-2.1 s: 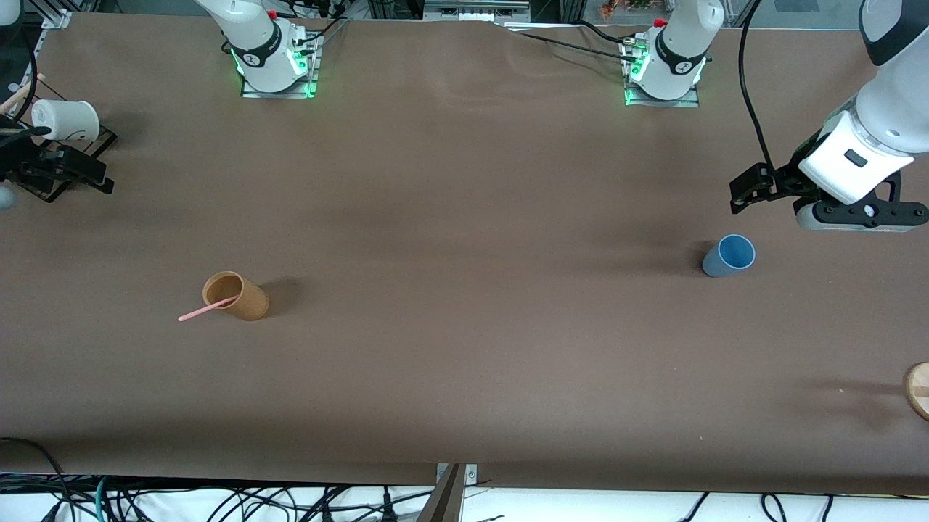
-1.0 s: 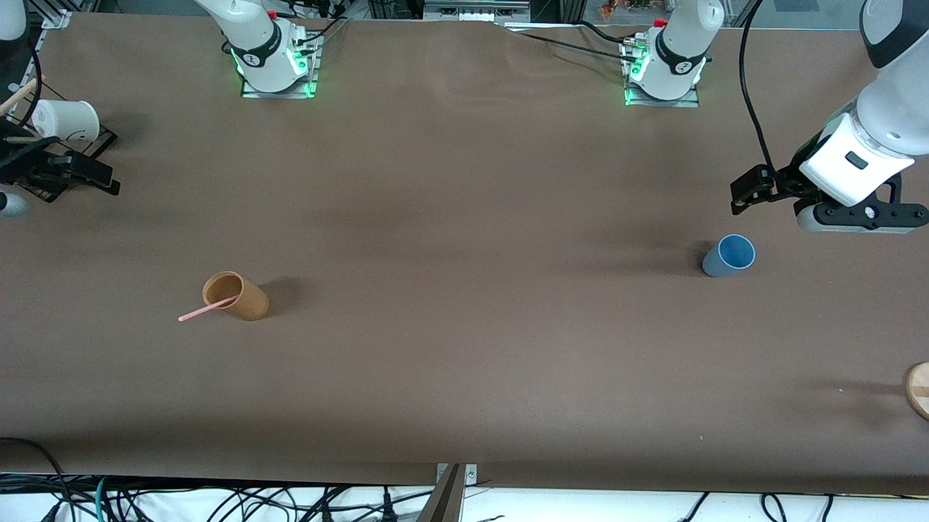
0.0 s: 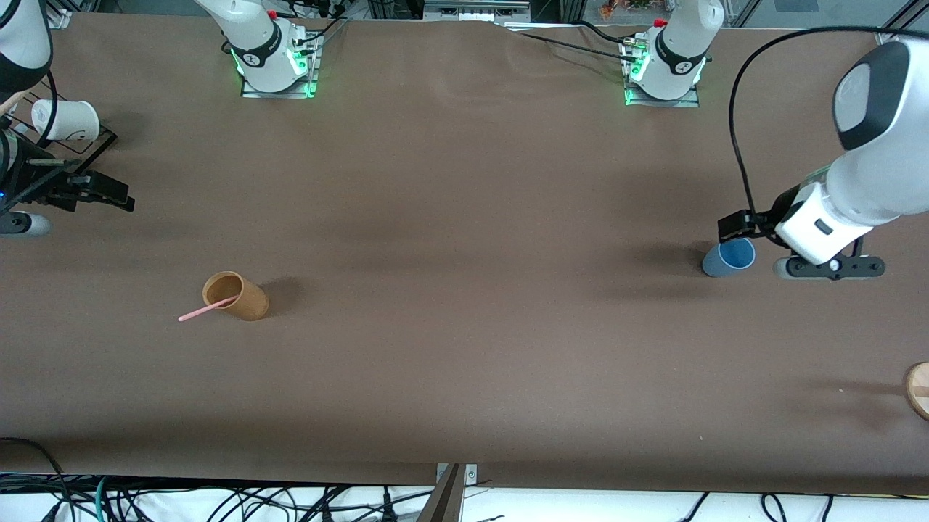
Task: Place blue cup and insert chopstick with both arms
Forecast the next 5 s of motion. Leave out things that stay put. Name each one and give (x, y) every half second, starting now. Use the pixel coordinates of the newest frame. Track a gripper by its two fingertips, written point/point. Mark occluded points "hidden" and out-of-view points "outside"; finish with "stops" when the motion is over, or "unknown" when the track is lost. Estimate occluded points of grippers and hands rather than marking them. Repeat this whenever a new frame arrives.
blue cup: (729, 257) (729, 257) (729, 257) (729, 257) (729, 257) (730, 258) (733, 262) hidden (521, 248) (504, 248) (488, 249)
pink chopstick: (211, 307) (211, 307) (211, 307) (211, 307) (211, 307) (211, 307) (211, 307) (211, 307) (211, 307) (185, 294) (156, 277)
robot's left gripper: (720, 238)/(772, 238) (692, 258)/(739, 261) (695, 256)/(737, 260) (696, 254)/(738, 259) (695, 254)/(728, 257) (714, 258)/(717, 258) (709, 264)/(712, 264) (607, 258)/(610, 258) (507, 248)/(509, 249) (470, 244)/(472, 244) (466, 248)/(469, 248)
robot's right gripper: (77, 207)/(130, 207) (109, 243)/(155, 251) (145, 273)/(185, 289) (169, 300)/(204, 315) (177, 301)/(208, 312) (186, 301)/(214, 310) (190, 306)/(210, 313) (194, 309)/(208, 314) (198, 312)/(202, 314) (177, 310)/(181, 311) (139, 285)/(143, 286)

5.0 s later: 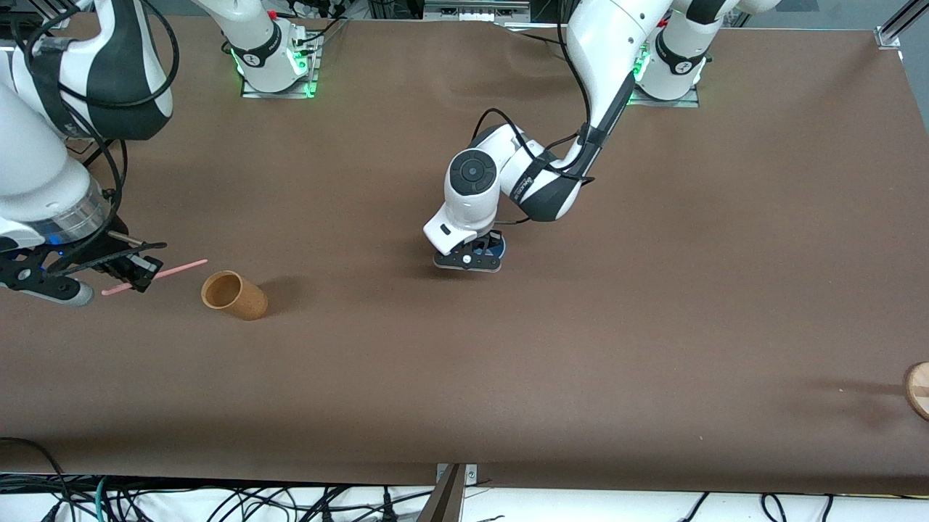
pink chopstick: (155, 277) (213, 266) (250, 256) (341, 233) (418, 217) (451, 221) (461, 237) (466, 246) stops
robot's left gripper: (466, 248)/(469, 248) (440, 241)/(472, 242) (489, 250)/(537, 245) (635, 272)/(684, 262) (766, 254)/(818, 250) (788, 230)/(841, 232) (786, 228)/(840, 232) (792, 227)/(850, 231) (788, 227)/(846, 231) (784, 226)/(841, 231) (779, 226)/(837, 231)
robot's right gripper: (139, 285)/(144, 286) (196, 273)/(200, 275) (227, 263)/(231, 266) (331, 237)/(334, 240) (411, 211)/(414, 214) (441, 219)/(443, 222) (447, 230)/(450, 233) (438, 223)/(461, 244) (379, 196)/(420, 226) (245, 222)/(297, 245) (120, 226)/(178, 230)

